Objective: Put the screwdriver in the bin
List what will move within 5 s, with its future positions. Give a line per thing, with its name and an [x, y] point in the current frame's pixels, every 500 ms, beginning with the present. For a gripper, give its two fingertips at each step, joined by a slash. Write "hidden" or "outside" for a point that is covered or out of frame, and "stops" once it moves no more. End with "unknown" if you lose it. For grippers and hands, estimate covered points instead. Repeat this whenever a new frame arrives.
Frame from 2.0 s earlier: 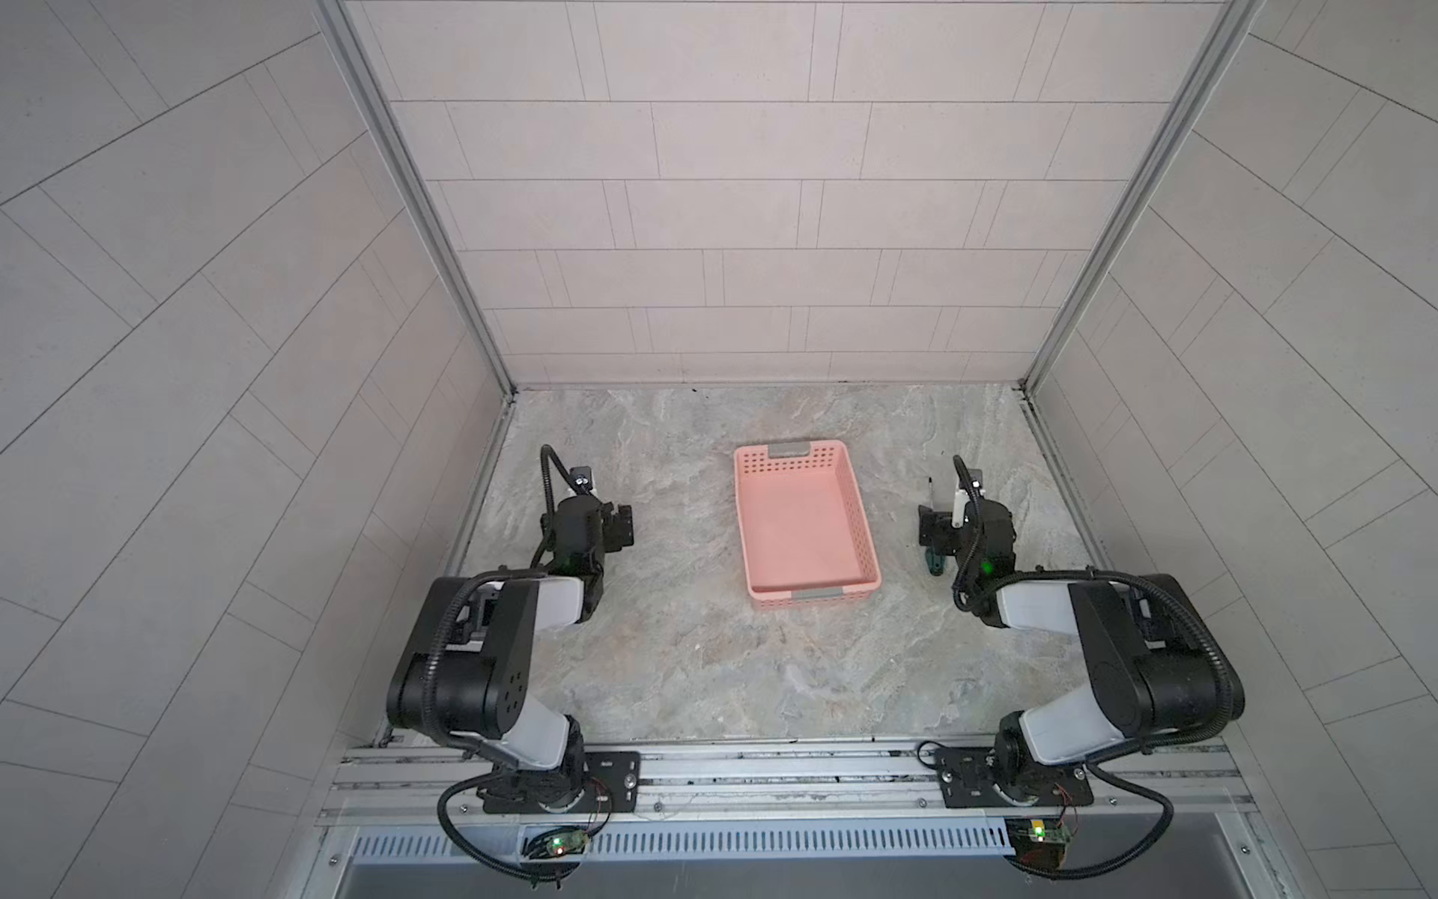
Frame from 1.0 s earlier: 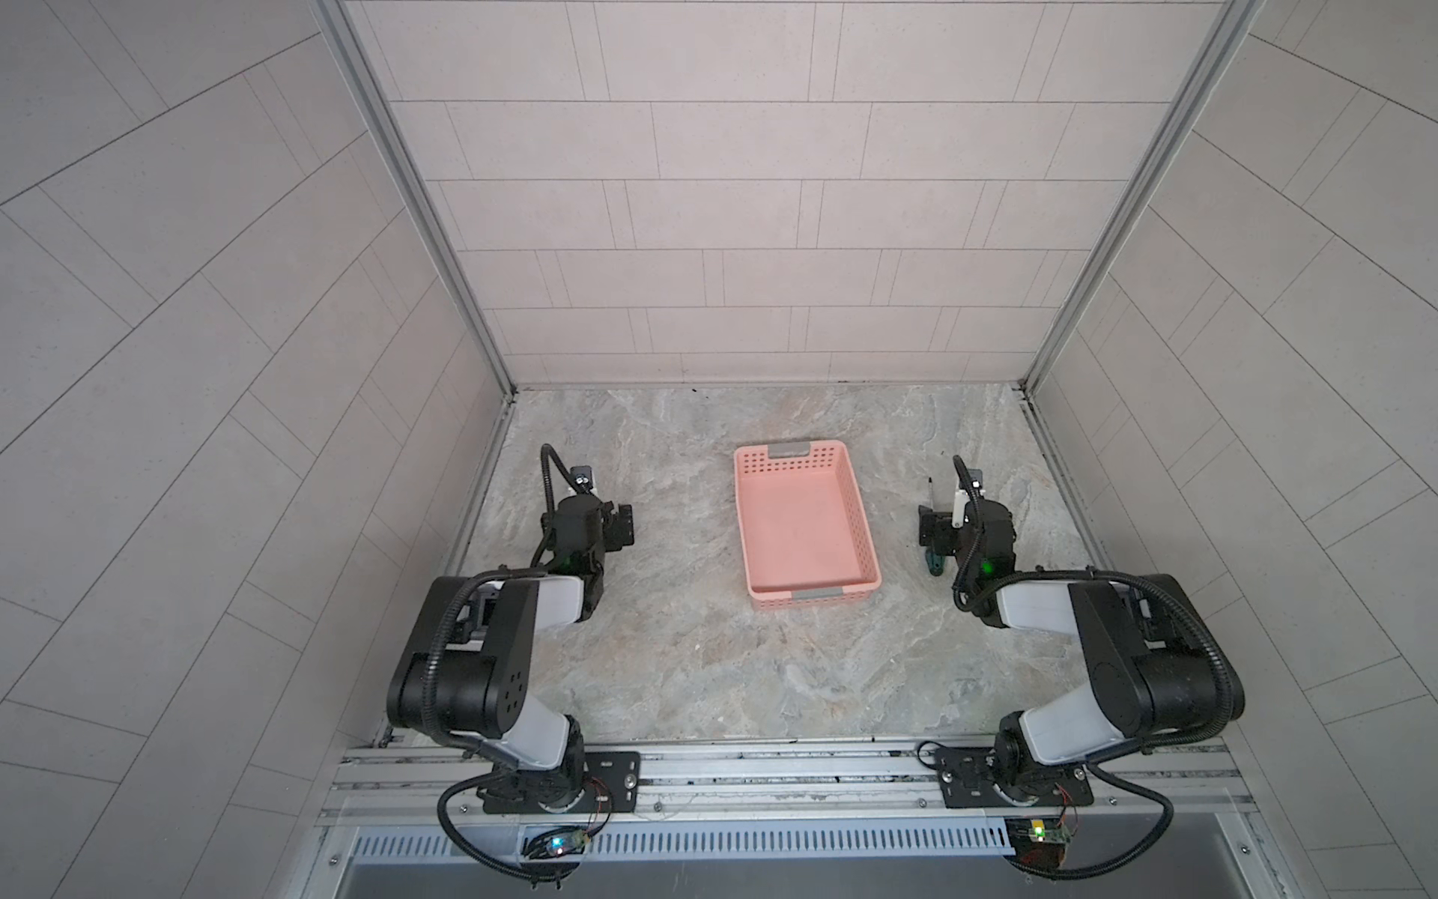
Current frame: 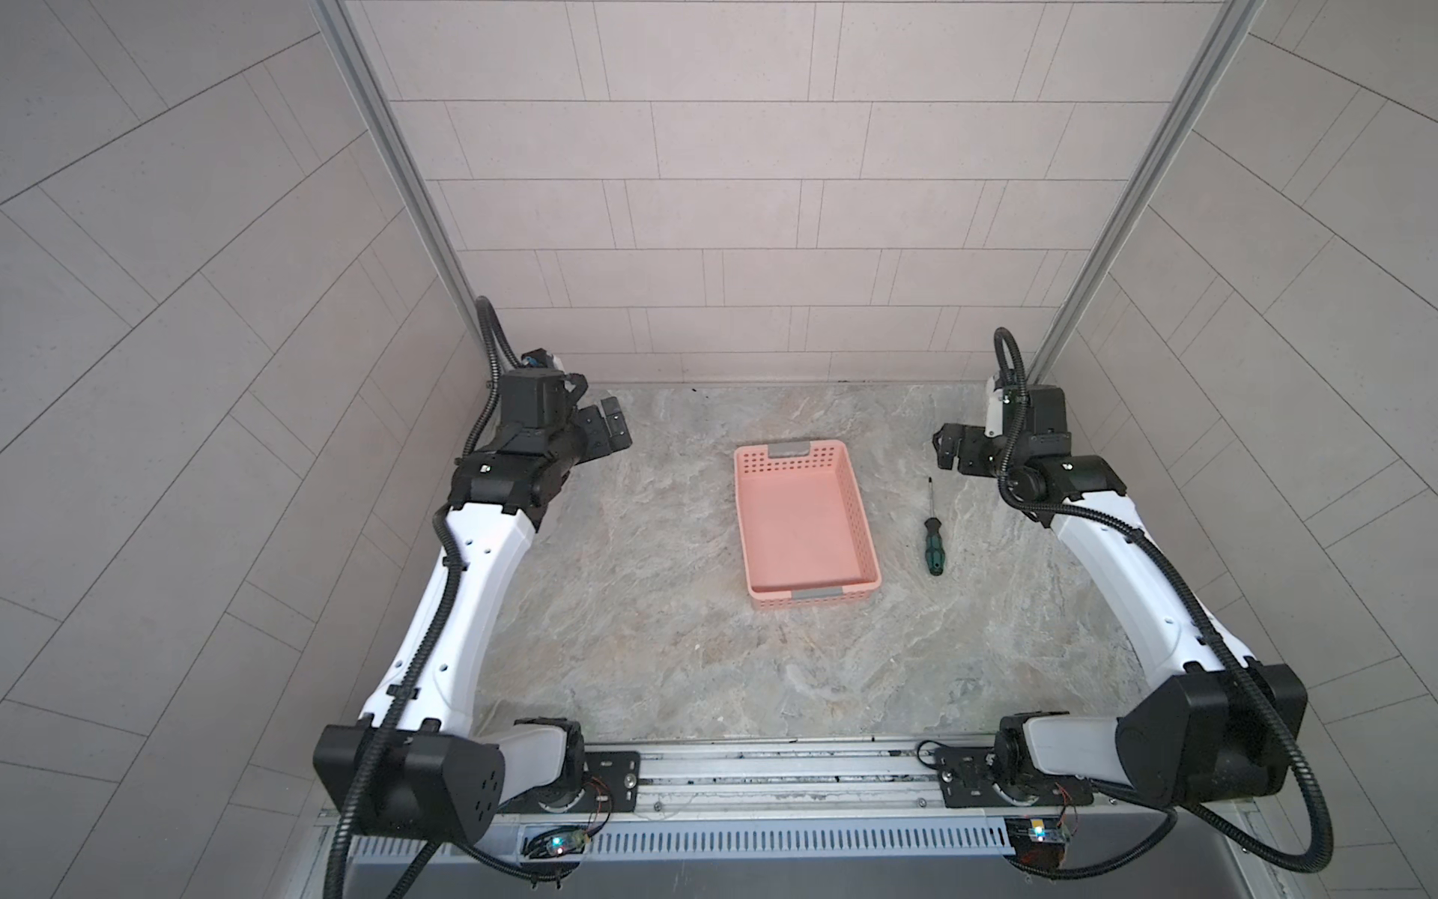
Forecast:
green-handled screwdriver: [932, 535] [932, 535] [932, 535] [932, 535] [934, 534] [941, 520] [914, 513] [836, 530] [804, 535] stops
left gripper: [589, 409]/[613, 400] [602, 432]/[626, 428] [609, 443]/[629, 441] [609, 443]/[629, 441] [609, 443]/[629, 441] [609, 443]/[629, 441] [608, 443]/[628, 441] [605, 443]/[626, 441] [604, 443]/[625, 441] [595, 458]/[617, 453] [597, 480]/[616, 474]
right gripper: [937, 434]/[957, 427] [923, 506]/[948, 507] [917, 546]/[944, 548] [922, 546]/[942, 547] [925, 543]/[943, 543] [932, 530]/[951, 530] [905, 524]/[926, 523] [827, 541]/[847, 540] [794, 547]/[816, 546] [787, 488]/[808, 483] [852, 451]/[872, 449]

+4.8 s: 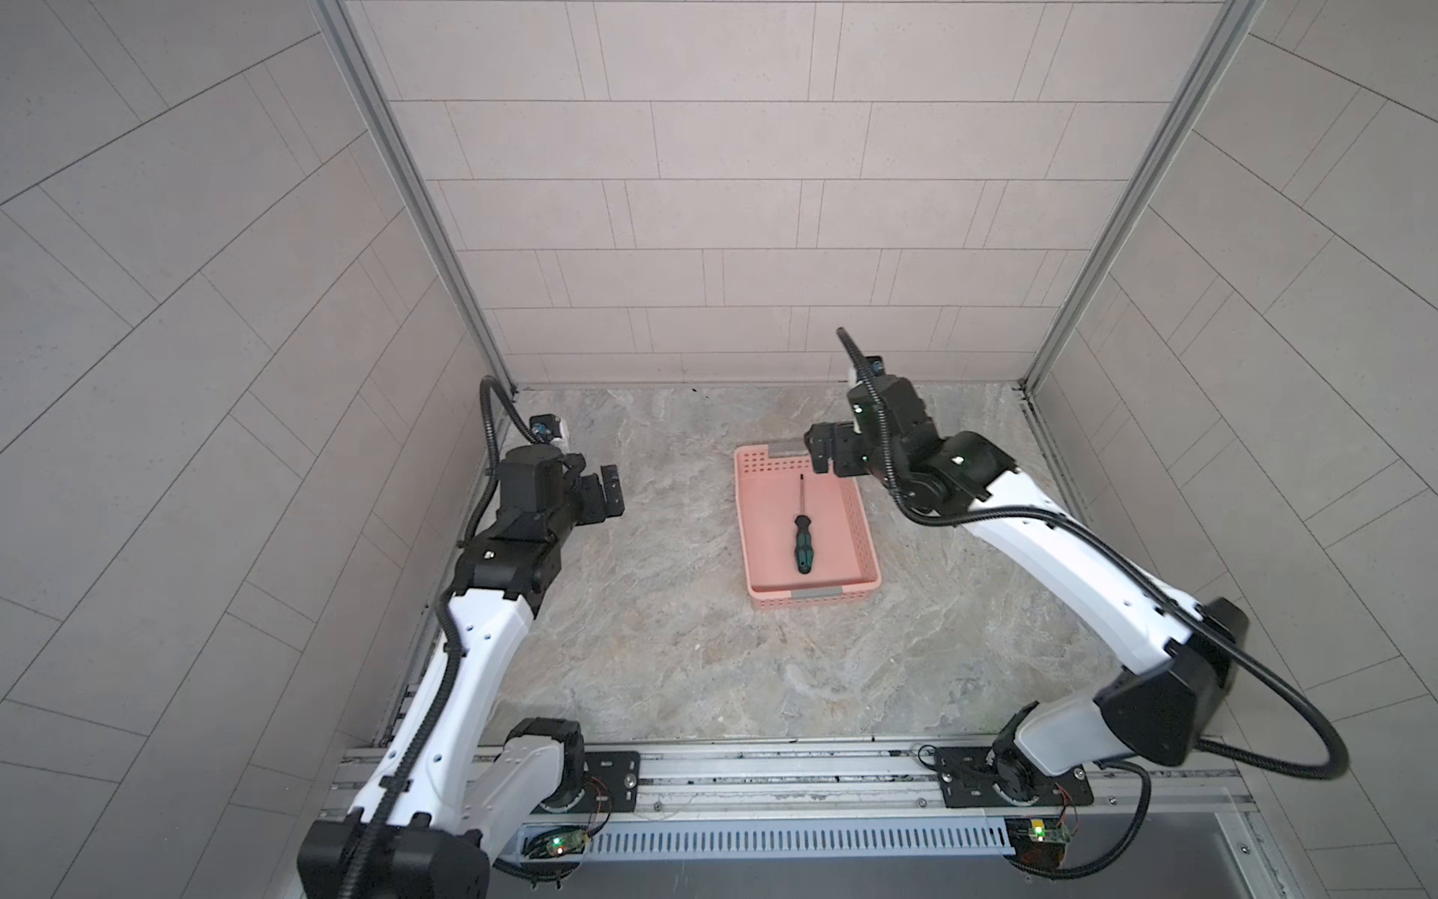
left gripper: [589, 474]/[609, 467] [609, 489]/[627, 484] [619, 500]/[637, 497] [620, 511]/[638, 508] [615, 515]/[633, 512] stops
right gripper: [809, 434]/[829, 429] [917, 478]/[935, 478] [946, 511]/[964, 515] [927, 516]/[945, 520] stops

